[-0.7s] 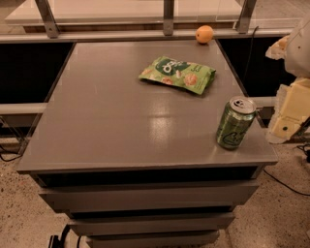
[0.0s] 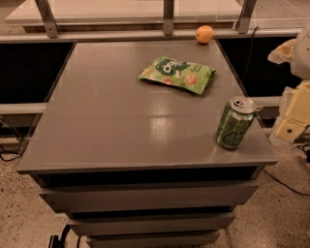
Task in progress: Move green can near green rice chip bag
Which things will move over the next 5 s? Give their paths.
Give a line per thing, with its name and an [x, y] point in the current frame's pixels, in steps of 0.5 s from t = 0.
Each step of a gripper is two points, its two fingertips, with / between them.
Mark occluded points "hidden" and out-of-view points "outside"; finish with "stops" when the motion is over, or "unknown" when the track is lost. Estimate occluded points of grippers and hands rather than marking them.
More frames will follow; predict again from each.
green soda can: [236, 123] [236, 123] [236, 123] [236, 123] [236, 123] [236, 123] [236, 123] [233, 123] [226, 116] [216, 104] [198, 90]
robot gripper: [274, 142]/[269, 59] [272, 148]/[270, 70] [264, 150]/[266, 76] [253, 152]/[260, 80] [242, 154]/[255, 84] [235, 154]/[249, 93] [229, 154]/[244, 102] [221, 141]/[235, 108] [213, 129]/[228, 103] [204, 116]/[218, 91] [186, 103]/[200, 77]

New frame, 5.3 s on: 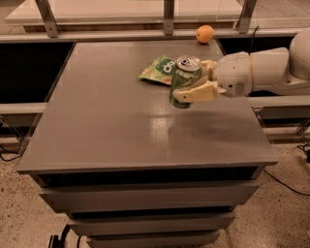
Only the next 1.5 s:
green soda can: [186, 82] [172, 80] [162, 80] [161, 83]
robot gripper: [174, 95]/[187, 69] [161, 91]/[173, 68] [152, 91]/[164, 69] [152, 99]/[166, 64]

